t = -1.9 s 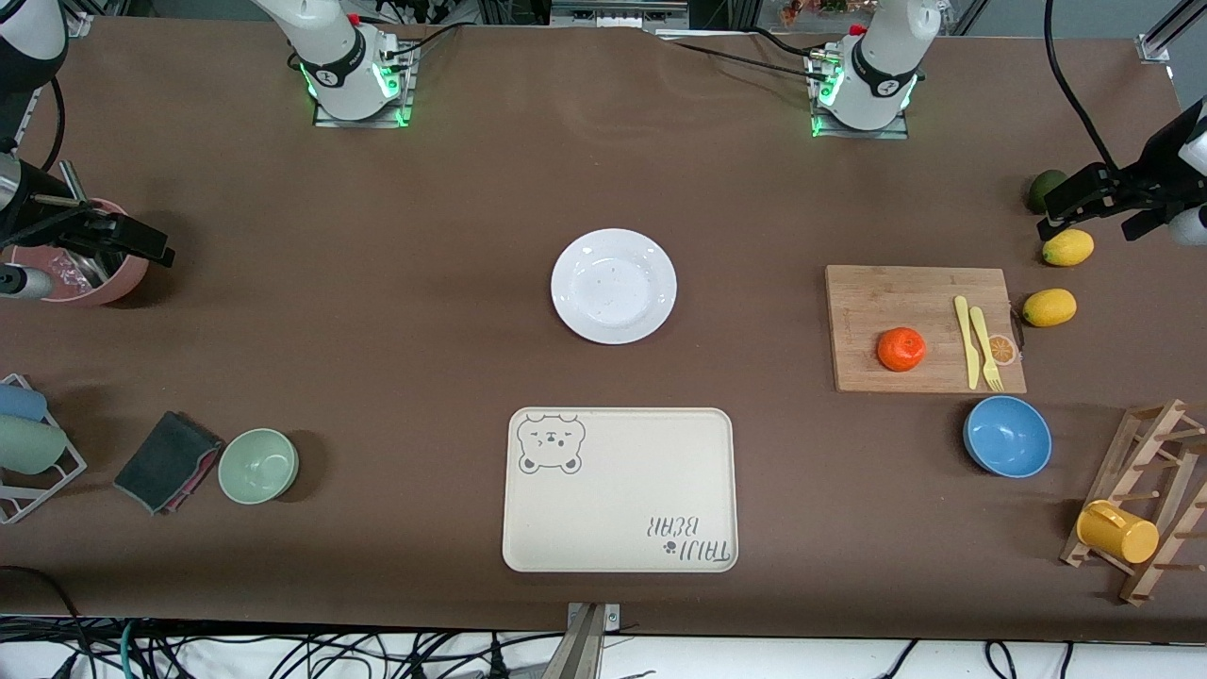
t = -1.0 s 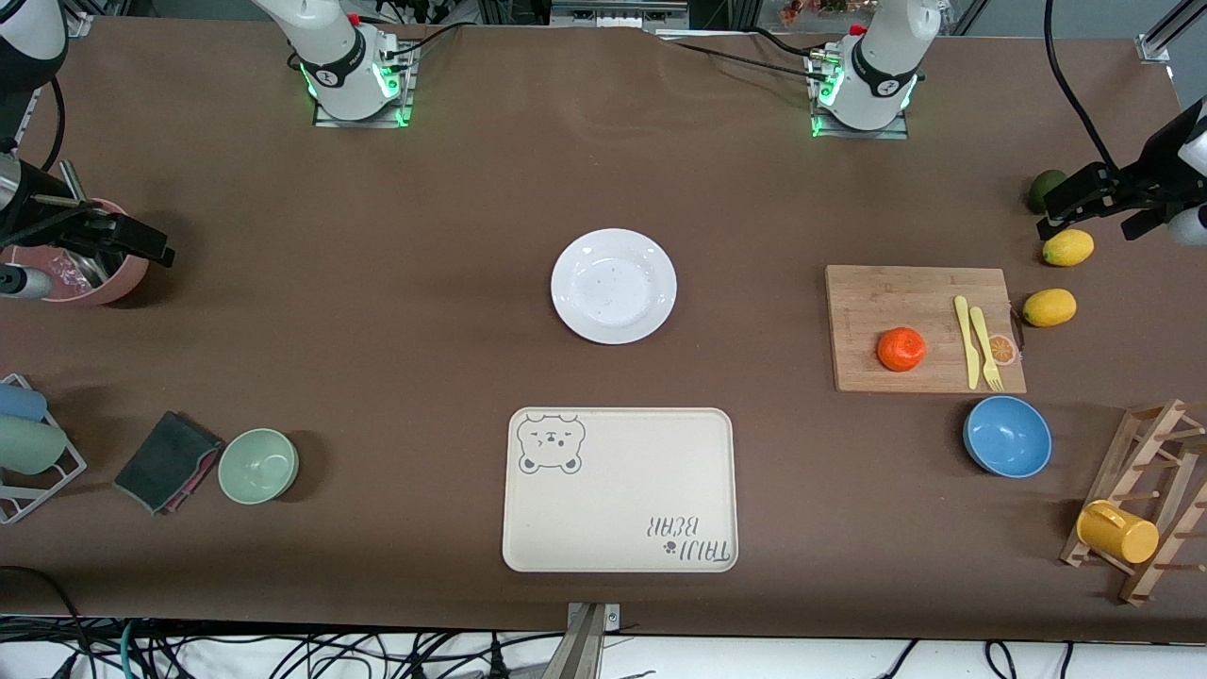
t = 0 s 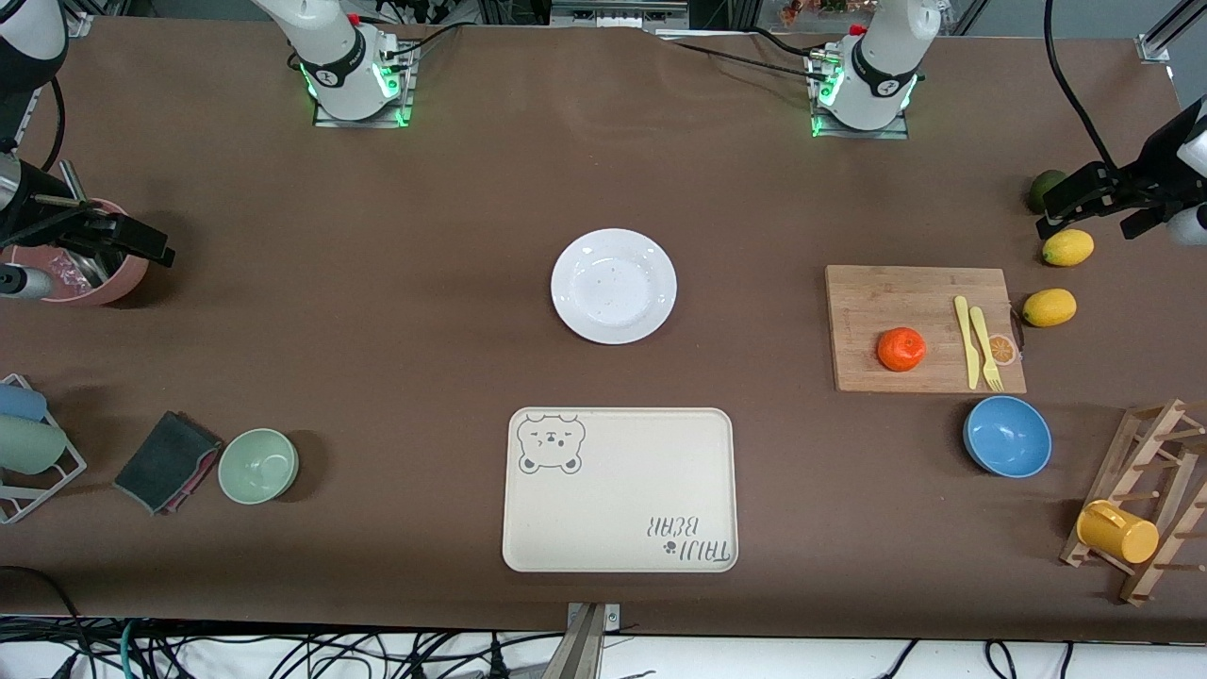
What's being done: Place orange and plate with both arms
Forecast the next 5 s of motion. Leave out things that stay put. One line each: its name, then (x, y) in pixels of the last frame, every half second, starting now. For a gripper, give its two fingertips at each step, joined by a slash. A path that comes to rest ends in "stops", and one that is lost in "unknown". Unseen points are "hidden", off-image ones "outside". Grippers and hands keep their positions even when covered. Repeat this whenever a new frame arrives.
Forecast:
robot's left gripper: (1043, 231)/(1121, 231) (1043, 231)/(1121, 231) (1056, 217)/(1132, 214) (1055, 217)/(1131, 214) (1047, 221)/(1122, 219) (1004, 242)/(1076, 243) (1004, 254)/(1072, 252) (942, 317)/(999, 315) (906, 350)/(958, 348) (883, 358)/(932, 355) (876, 353)/(923, 350)

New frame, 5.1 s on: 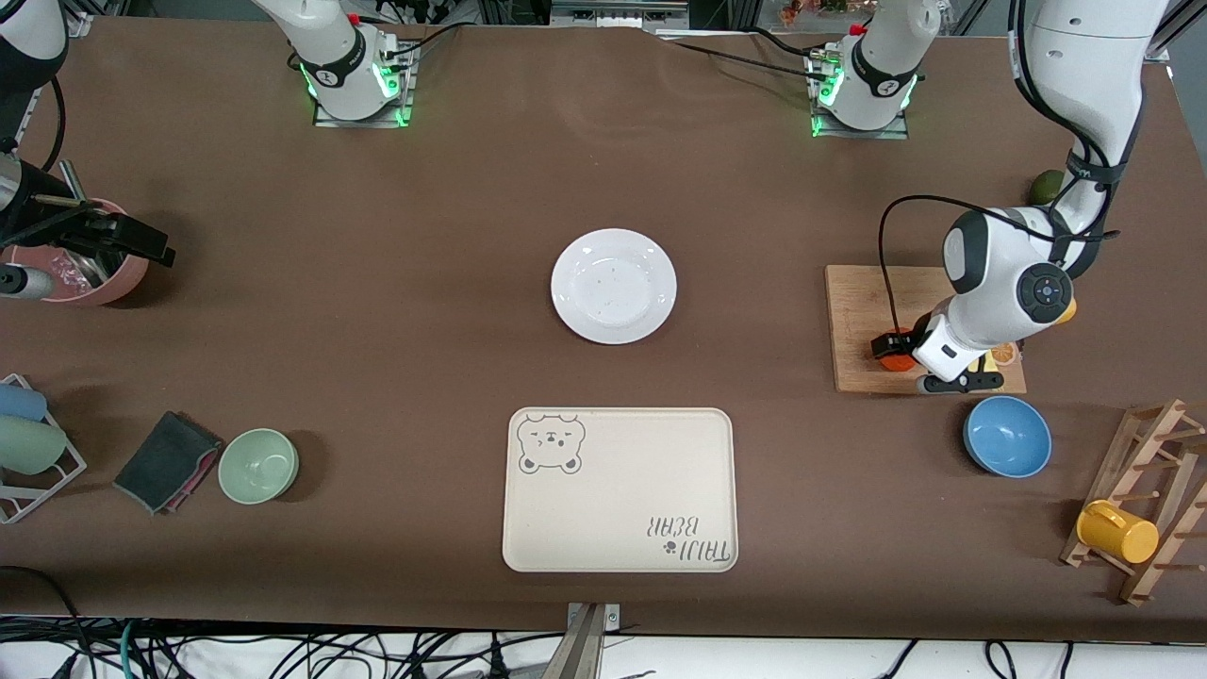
orange: (902, 349) (848, 341) (786, 331) (677, 289) (635, 297) (628, 297) stops
robot's left gripper: (877, 353)/(918, 350) (872, 360)/(912, 359) (768, 330)/(810, 332) (655, 284)/(698, 288) (618, 300)/(658, 300) (600, 290)/(639, 286) (595, 289)/(642, 282) (622, 300)/(671, 288) (798, 325)/(852, 306) (931, 265)/(993, 250) (977, 247)/(1045, 232)
robot's right gripper: (99, 251)/(168, 259) (99, 251)/(168, 259) (99, 251)/(168, 259) (99, 251)/(168, 259) (100, 251)/(169, 259) (100, 251)/(169, 259) (105, 251)/(174, 259) (199, 271)/(262, 271) (340, 308)/(389, 306) (401, 293)/(441, 291) (449, 264)/(484, 260)

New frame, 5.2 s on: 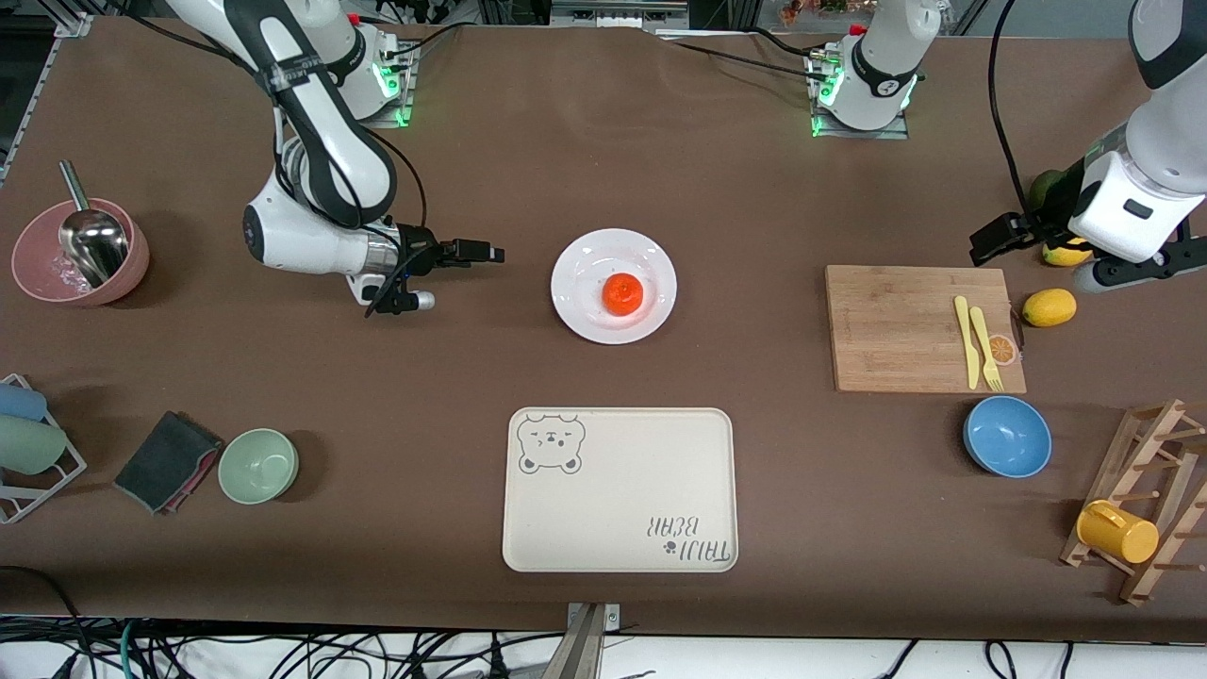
orange: (622, 294) (622, 294) (622, 294) (624, 294) (632, 301) (634, 328) (631, 363) (636, 427) (635, 479) (630, 493) (631, 491)
white plate: (613, 285) (613, 285) (613, 285) (615, 286) (620, 288) (622, 309) (622, 341) (631, 403) (632, 455) (628, 469) (628, 468)
robot's left gripper: (976, 257)/(1044, 242) (1009, 264)/(1080, 247) (1015, 262)/(1087, 246) stops
robot's right gripper: (470, 261)/(501, 256) (511, 269)/(537, 264) (542, 281)/(568, 276) (556, 286)/(576, 282) (569, 285)/(571, 284) (569, 293)/(570, 293) (565, 326)/(566, 326) (578, 387)/(579, 387) (580, 430)/(581, 431) (575, 446)/(575, 446) (576, 443)/(577, 443)

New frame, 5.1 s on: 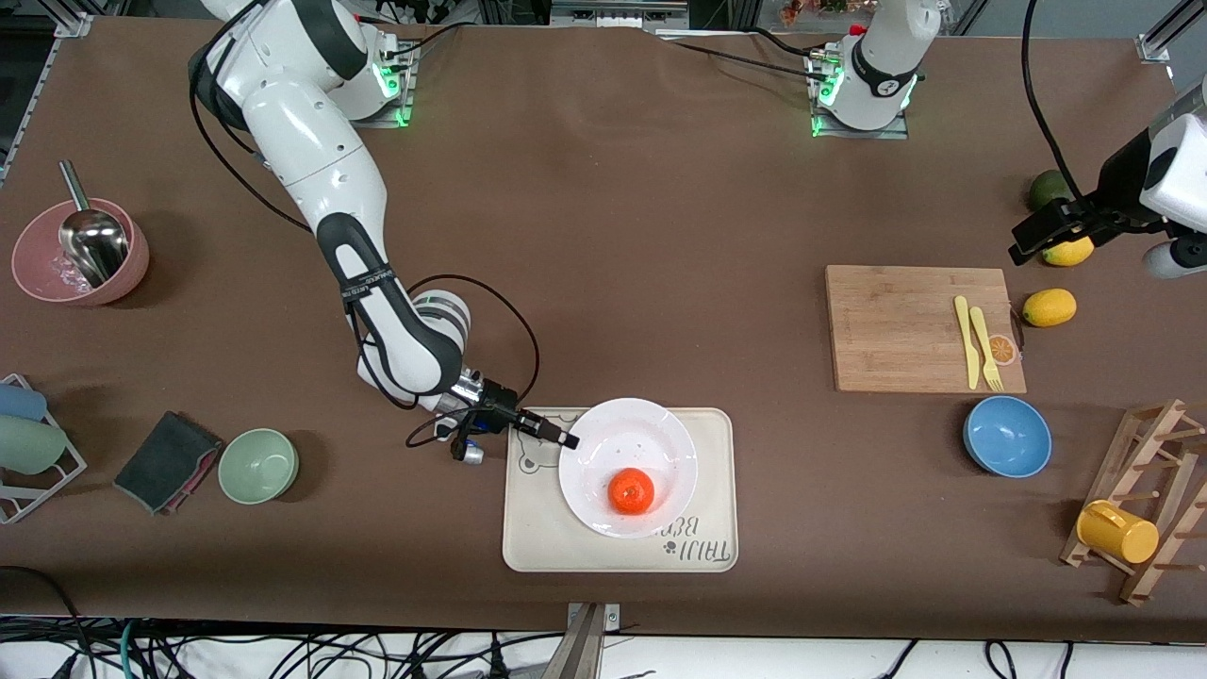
robot's right gripper: (577, 443)/(578, 443) (574, 442)/(584, 445) (563, 446)/(579, 451) (557, 452)/(578, 452) (544, 458)/(572, 448) (495, 432)/(525, 413) (430, 389)/(470, 370) (359, 345)/(411, 328) (294, 307)/(356, 299) (223, 277)/(291, 273) (85, 221)/(161, 225)

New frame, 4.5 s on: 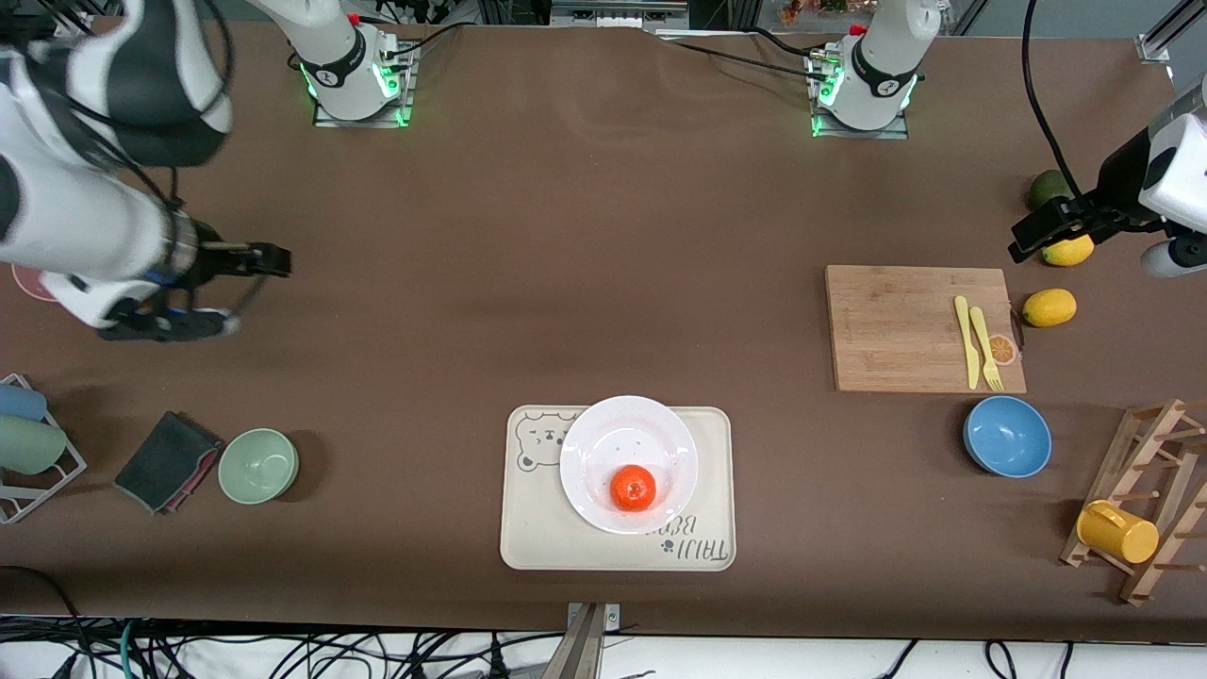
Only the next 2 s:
robot's right gripper: (216, 274)/(285, 271) (82, 218)/(159, 222) (98, 203)/(172, 205) (114, 210)/(185, 216) (114, 212)/(185, 218)

